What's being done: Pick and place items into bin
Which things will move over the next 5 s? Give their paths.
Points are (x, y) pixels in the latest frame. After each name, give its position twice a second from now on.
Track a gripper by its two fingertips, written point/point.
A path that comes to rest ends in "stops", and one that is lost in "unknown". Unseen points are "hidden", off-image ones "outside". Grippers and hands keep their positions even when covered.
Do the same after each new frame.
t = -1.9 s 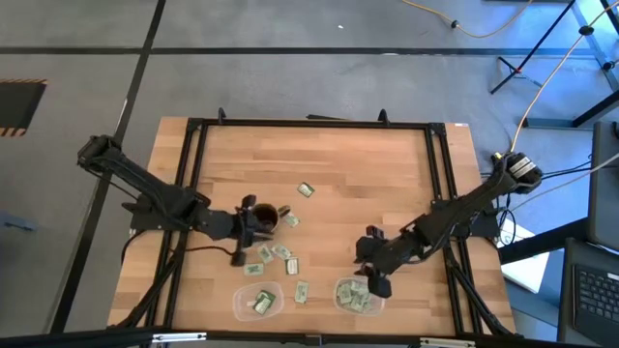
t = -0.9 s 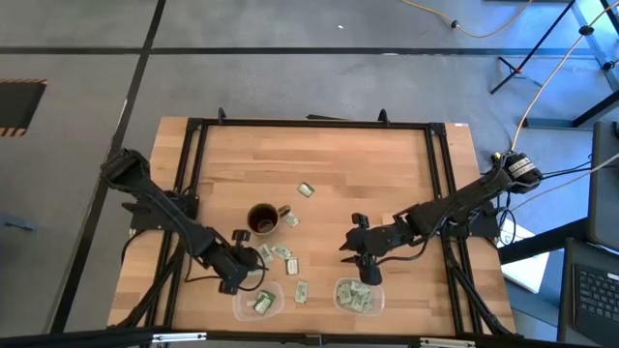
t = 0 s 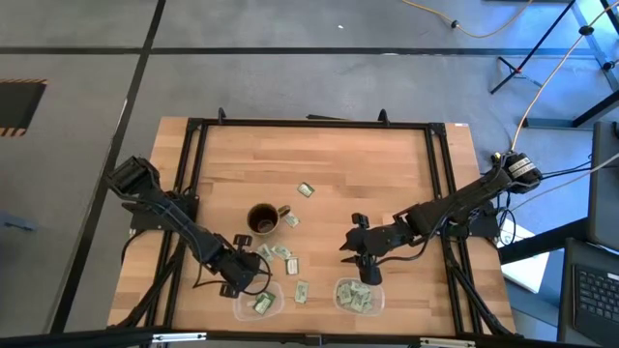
pale green packet 1: hidden hidden hidden hidden (303, 221) (305, 220) (308, 221) (324, 246) (345, 285) (347, 291) (348, 292)
robot's left gripper: (247, 268)/(246, 272) (245, 271)/(245, 271) (248, 261)/(248, 261) (286, 232)/(286, 232) (300, 220)/(300, 220) (303, 221)/(303, 221) (303, 220)/(303, 222) (298, 230)/(298, 236) (290, 257)/(289, 263) (279, 261)/(278, 266) (269, 251)/(269, 256)
robot's right gripper: (342, 262)/(340, 251) (342, 262)/(340, 251) (342, 262)/(339, 251) (318, 253)/(316, 241) (307, 231)/(309, 219) (306, 224)/(308, 214) (307, 219)/(307, 218) (323, 248)/(323, 247) (355, 292)/(355, 291) (357, 297)/(357, 297) (357, 301)/(357, 294)

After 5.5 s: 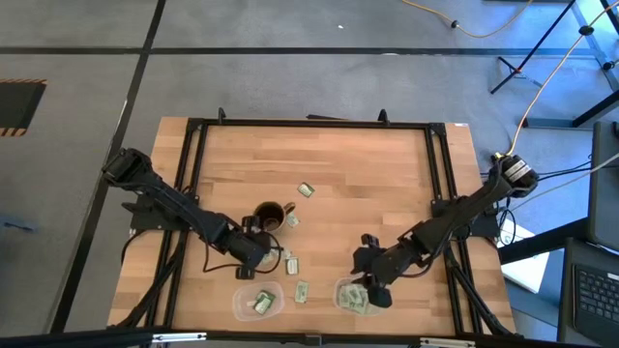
pale green packet 2: (265, 253) (265, 253) (265, 253) (265, 253) hidden hidden hidden (267, 258) (285, 246) (301, 230) (310, 219)
robot's left gripper: (263, 249)/(263, 254) (259, 247)/(259, 252) (255, 254)/(255, 259) (258, 252)/(260, 256) (260, 253)/(262, 257) (260, 251)/(262, 255) (260, 255)/(260, 256) (257, 253)/(257, 253) (282, 244)/(282, 244) (305, 222)/(305, 222) (308, 216)/(308, 216)
robot's right gripper: (353, 284)/(352, 275) (351, 275)/(350, 266) (351, 274)/(350, 266) (351, 274)/(351, 265) (352, 274)/(351, 265) (352, 274)/(351, 265) (352, 274)/(351, 265) (352, 274)/(351, 265) (339, 277)/(336, 268) (320, 244)/(320, 235) (313, 227)/(315, 218)

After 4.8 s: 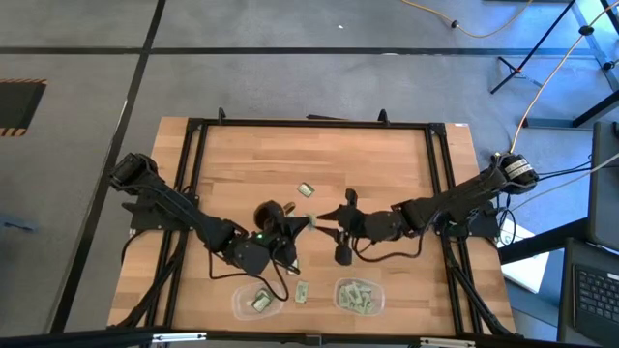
pale green packet 2: (310, 220) (311, 218) (313, 217) (313, 217) (326, 237) (345, 267) (345, 277) (345, 288) (345, 294) stops
robot's left gripper: (309, 219)/(309, 219) (309, 215)/(309, 215) (311, 214)/(311, 214) (311, 214)/(311, 214) (303, 214)/(305, 220) (305, 250)/(303, 257) (305, 257)/(303, 263) (304, 256)/(302, 262) (301, 255)/(299, 261) (297, 258)/(295, 263) (287, 260)/(285, 264)
robot's right gripper: (315, 228)/(316, 219) (312, 227)/(314, 218) (312, 229)/(313, 221) (312, 226)/(312, 225) (320, 232)/(320, 232) (357, 282)/(357, 282) (366, 304)/(366, 304) (369, 300)/(369, 300) (370, 303)/(370, 298) (354, 292)/(353, 283) (318, 282)/(315, 273)

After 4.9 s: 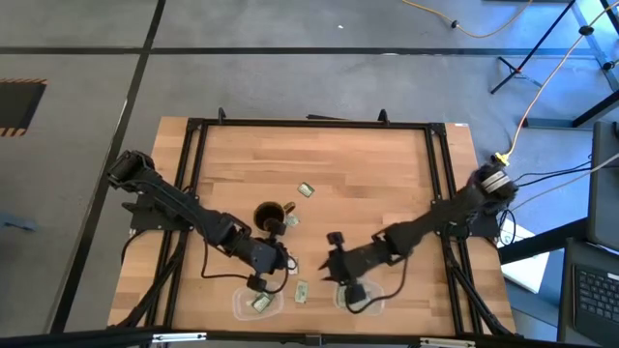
pale green packet 3: (302, 292) (302, 292) (302, 292) (301, 289) hidden hidden hidden hidden hidden (352, 299) (352, 299)
robot's left gripper: (288, 260)/(287, 264) (284, 249)/(282, 254) (282, 248)/(281, 253) (281, 248)/(280, 253) (280, 248)/(279, 253) (275, 255)/(274, 260) (274, 257)/(273, 262) (275, 256)/(274, 260) (274, 255)/(272, 259) (264, 242)/(263, 247) (249, 225)/(248, 230)
robot's right gripper: (324, 280)/(321, 271) (307, 288)/(303, 281) (305, 288)/(301, 281) (305, 284)/(304, 282) (309, 286)/(309, 286) (329, 286)/(329, 286) (353, 291)/(353, 291) (354, 290)/(354, 286) (350, 280)/(348, 271) (332, 256)/(329, 248) (316, 215)/(315, 207)

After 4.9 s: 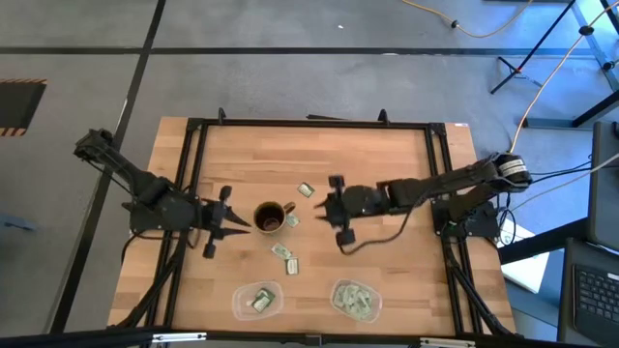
robot's left gripper: (251, 227)/(250, 232) (249, 241)/(247, 245) (265, 245)/(264, 250) (286, 255)/(283, 259) (294, 256)/(292, 259) (294, 257)/(290, 262) (294, 257)/(290, 262) (294, 261)/(290, 265) (291, 262)/(289, 265) stops
robot's right gripper: (316, 220)/(314, 211) (321, 232)/(319, 223) (316, 227)/(314, 219) (323, 231)/(322, 222) stops

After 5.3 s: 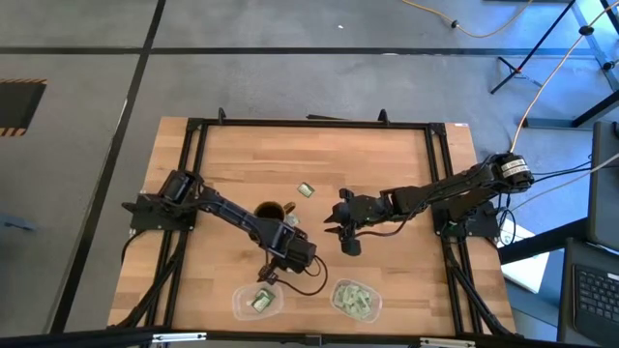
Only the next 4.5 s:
robot's left gripper: (288, 263)/(288, 263) (286, 271)/(286, 271) (268, 300)/(268, 300) (268, 297)/(268, 297) (264, 295)/(263, 297) (266, 283)/(264, 288) (261, 264)/(259, 268) (259, 258)/(257, 262) stops
robot's right gripper: (325, 231)/(324, 223) (327, 232)/(327, 224) (330, 238)/(329, 230) (330, 239)/(329, 231) (330, 239)/(329, 231) (321, 239)/(320, 230) (304, 244)/(302, 235) (288, 257)/(287, 249) (287, 254)/(286, 247) (292, 250)/(292, 250)

